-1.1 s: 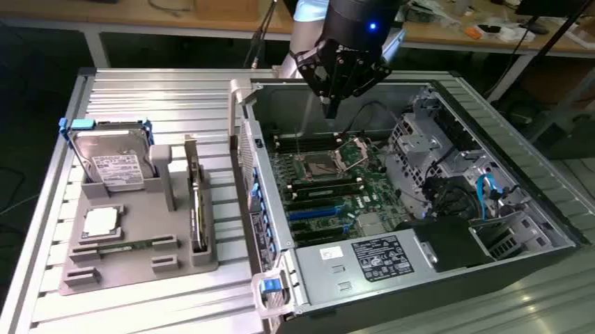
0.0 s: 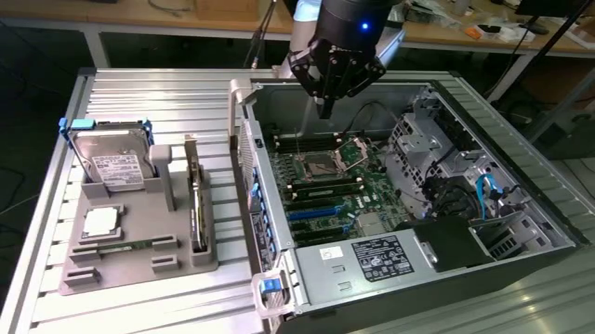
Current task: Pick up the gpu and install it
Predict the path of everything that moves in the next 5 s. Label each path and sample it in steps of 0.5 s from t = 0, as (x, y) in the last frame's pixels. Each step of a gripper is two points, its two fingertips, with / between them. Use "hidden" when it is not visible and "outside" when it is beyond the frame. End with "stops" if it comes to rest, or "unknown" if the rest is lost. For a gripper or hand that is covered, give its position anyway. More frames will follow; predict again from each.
gripper: (315, 101)/(314, 101) (304, 102)/(304, 102) (293, 103)/(293, 103) (278, 105)/(278, 105) (266, 106)/(265, 106) (249, 108)/(249, 108) (237, 110)/(236, 110) (230, 111)/(230, 111) (227, 112)/(226, 112) (221, 113)/(221, 113) (211, 115)/(211, 115)

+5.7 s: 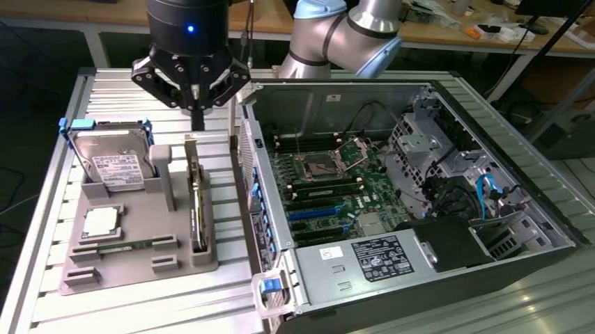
gripper: (198, 117)/(197, 117) (189, 118)/(189, 118) (188, 121)/(187, 121) (186, 124)/(185, 124) (186, 124)/(185, 124) (186, 124)/(185, 124) (188, 124)/(182, 125) (190, 124)/(181, 125) (196, 123)/(175, 125) (199, 125)/(172, 128) (200, 132)/(173, 135)

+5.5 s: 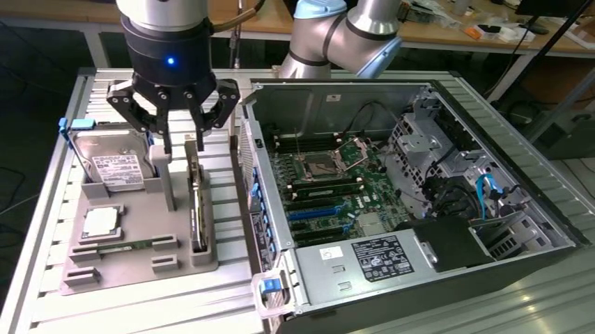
gripper: (201, 137)/(174, 140) (201, 142)/(175, 145) (202, 147)/(177, 150) (203, 152)/(178, 155) (204, 158)/(179, 161) (204, 163)/(180, 166) (205, 168)/(181, 171) (206, 173)/(182, 177) (207, 178)/(183, 182) (208, 182)/(185, 186) (210, 187)/(187, 191)

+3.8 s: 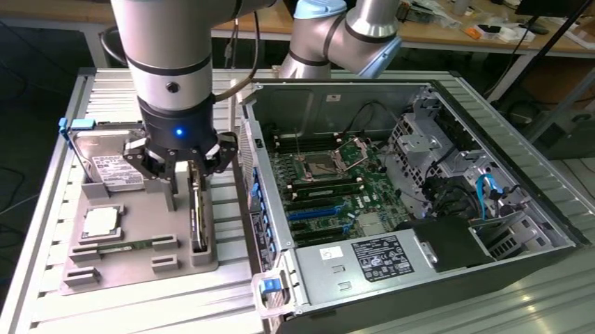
gripper: (207, 176)/(183, 180) (208, 181)/(184, 184) (209, 185)/(186, 189) (210, 190)/(187, 193) (212, 192)/(190, 196) (212, 192)/(190, 196) (213, 194)/(190, 197) (213, 194)/(190, 197) (212, 194)/(191, 197) (207, 195)/(196, 197) (207, 195)/(196, 197)

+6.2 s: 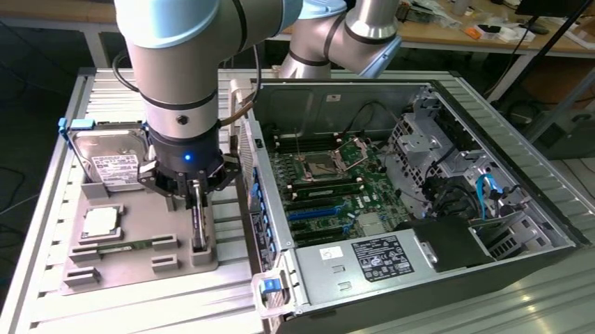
graphics card: (197, 197) (197, 194) (196, 192) (196, 189) (195, 186) (194, 184) (194, 181) (193, 177) (192, 173) (191, 169) (190, 165)
gripper: (207, 191)/(195, 193) (206, 188)/(195, 190) (206, 186)/(194, 187) (205, 182)/(193, 184) (204, 179)/(193, 180) (204, 175)/(192, 177) (203, 171)/(191, 173) (202, 167)/(190, 168) (201, 162)/(189, 164) (201, 158)/(188, 160) (200, 153)/(187, 155)

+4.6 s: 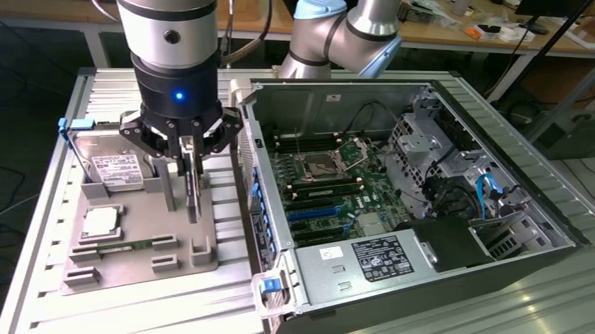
graphics card: (191, 168) (190, 164) (189, 159) (188, 155) (188, 150) (187, 146) (187, 142) (186, 137) (186, 132) (184, 123) (183, 114)
gripper: (200, 157)/(188, 159) (200, 153)/(187, 154) (199, 149)/(186, 150) (197, 140)/(184, 142) (197, 136)/(183, 137) (196, 132)/(182, 133) (195, 127)/(181, 128) (194, 123)/(180, 125) (193, 116)/(179, 117) (191, 104)/(176, 106) (189, 92)/(173, 93)

